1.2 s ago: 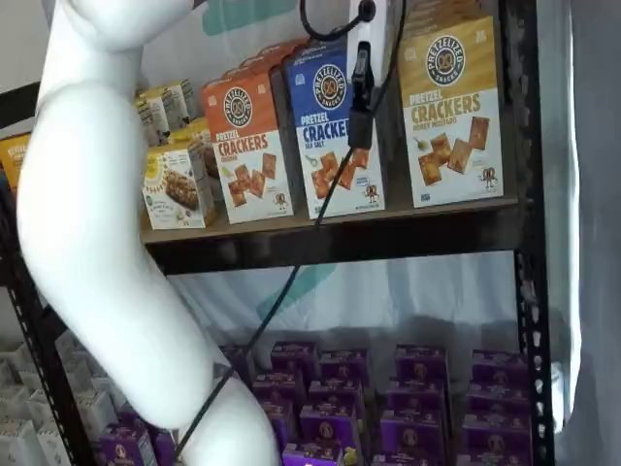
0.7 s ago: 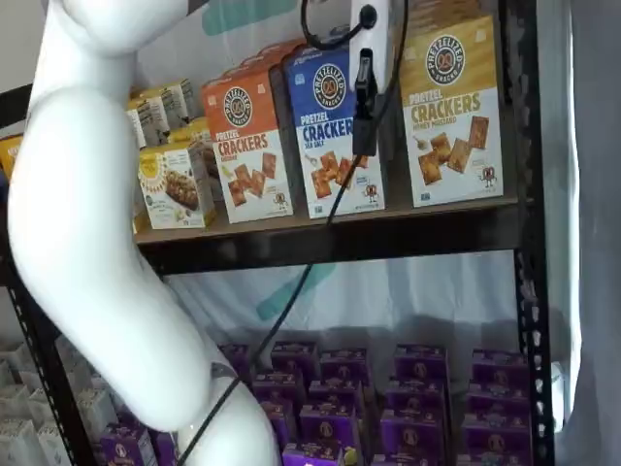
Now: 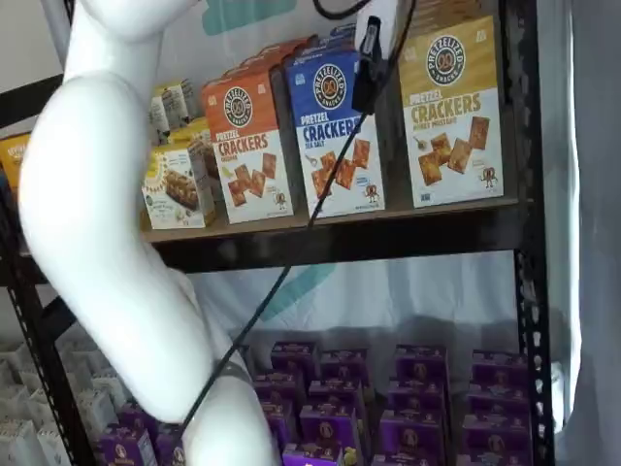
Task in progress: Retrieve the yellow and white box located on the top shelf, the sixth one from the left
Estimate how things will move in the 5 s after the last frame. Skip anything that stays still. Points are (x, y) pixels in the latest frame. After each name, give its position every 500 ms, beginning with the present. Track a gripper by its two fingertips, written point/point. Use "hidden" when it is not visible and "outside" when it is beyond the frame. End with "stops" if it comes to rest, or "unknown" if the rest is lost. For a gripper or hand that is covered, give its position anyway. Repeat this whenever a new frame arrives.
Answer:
gripper: (363, 106)/(377, 67) (360, 71)/(378, 25) (368, 62)/(383, 11) (385, 58)/(397, 10) (396, 58)/(406, 13) (401, 61)/(409, 19) (408, 64)/(414, 25) (413, 65)/(418, 32) (417, 74)/(420, 44) (421, 72)/(423, 45) (423, 69)/(426, 44)

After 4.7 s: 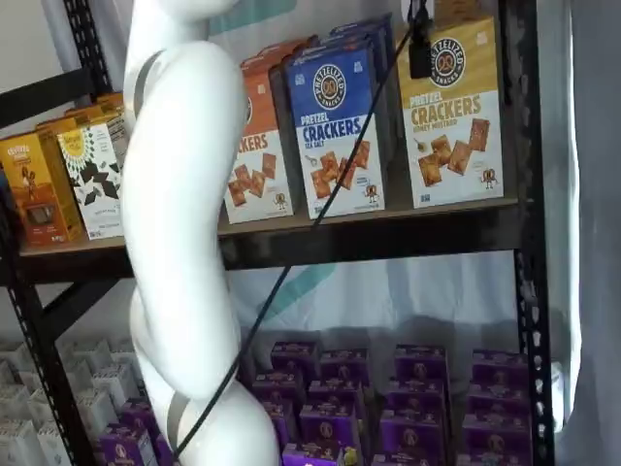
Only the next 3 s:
yellow and white pretzel cracker box: (452, 115) (453, 115) (441, 113) (428, 123) (402, 142) (361, 173) (341, 190)
gripper: (422, 71)/(424, 46) (423, 68)/(426, 46) (413, 63)/(417, 40) (404, 61)/(407, 35) (370, 88)/(377, 63) (327, 123)/(337, 100) (302, 141)/(314, 117)

